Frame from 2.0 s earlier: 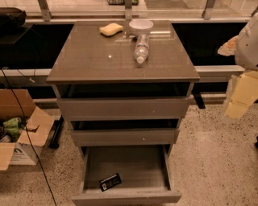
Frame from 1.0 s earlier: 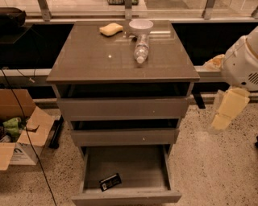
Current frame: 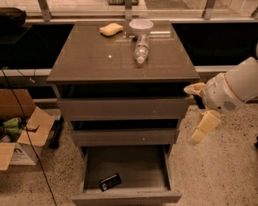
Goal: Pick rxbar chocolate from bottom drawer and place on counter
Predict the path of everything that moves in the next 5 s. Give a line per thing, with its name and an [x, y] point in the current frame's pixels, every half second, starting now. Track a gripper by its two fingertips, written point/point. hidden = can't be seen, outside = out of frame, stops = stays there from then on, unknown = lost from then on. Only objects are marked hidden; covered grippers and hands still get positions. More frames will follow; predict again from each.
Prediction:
robot gripper: [185, 90]/[191, 143] [168, 99]/[171, 147] [152, 113]/[152, 156] [145, 124]/[140, 161] [141, 130]/[136, 165] [139, 134]/[133, 167] [136, 140]/[129, 172] [133, 146]/[125, 176] [130, 151]/[122, 180] [128, 155]/[120, 183] [127, 156]/[118, 183]

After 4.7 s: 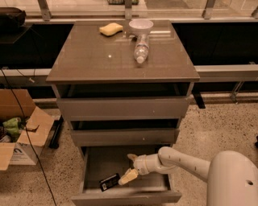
black rxbar chocolate bar: [110, 182] [110, 182] [110, 182] [110, 182] [110, 182] [110, 182] [110, 182] [110, 182] [110, 182] [112, 179] [113, 176]
robot gripper: [128, 155]/[120, 183] [127, 155]/[118, 183] [127, 154]/[116, 181] [125, 154]/[114, 181] [123, 157]/[112, 184] [121, 160]/[109, 188] [120, 163]/[107, 191] [119, 163]/[106, 191] [119, 164]/[106, 191] [113, 169]/[107, 184] [112, 170]/[108, 179]

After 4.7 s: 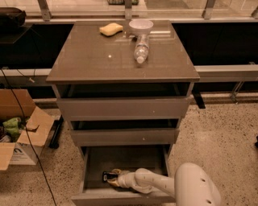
black rxbar chocolate bar: [113, 177] [114, 175] [115, 172] [117, 170] [121, 168] [126, 162] [134, 138] [143, 107] [145, 91] [143, 84] [148, 66]
robot gripper: [112, 171]/[108, 181] [113, 169]/[108, 179] [114, 167]/[109, 176] [116, 164]/[111, 174] [119, 161]/[116, 173] [124, 152]/[120, 167] [131, 127]/[126, 146] [139, 92]/[131, 116] [141, 75]/[133, 101] [139, 67]/[132, 95] [146, 49]/[139, 76]

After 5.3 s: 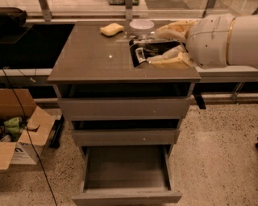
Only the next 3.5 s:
black rxbar chocolate bar: [155, 51] [149, 47] [142, 44] [139, 43] [141, 49] [151, 53] [160, 56] [162, 58]
robot gripper: [153, 35]/[147, 60] [147, 33]/[142, 55] [142, 31]/[137, 51] [138, 32]/[134, 49] [139, 39]/[136, 54] [151, 43]/[146, 58] [160, 47]/[155, 61] [162, 49]/[157, 63]

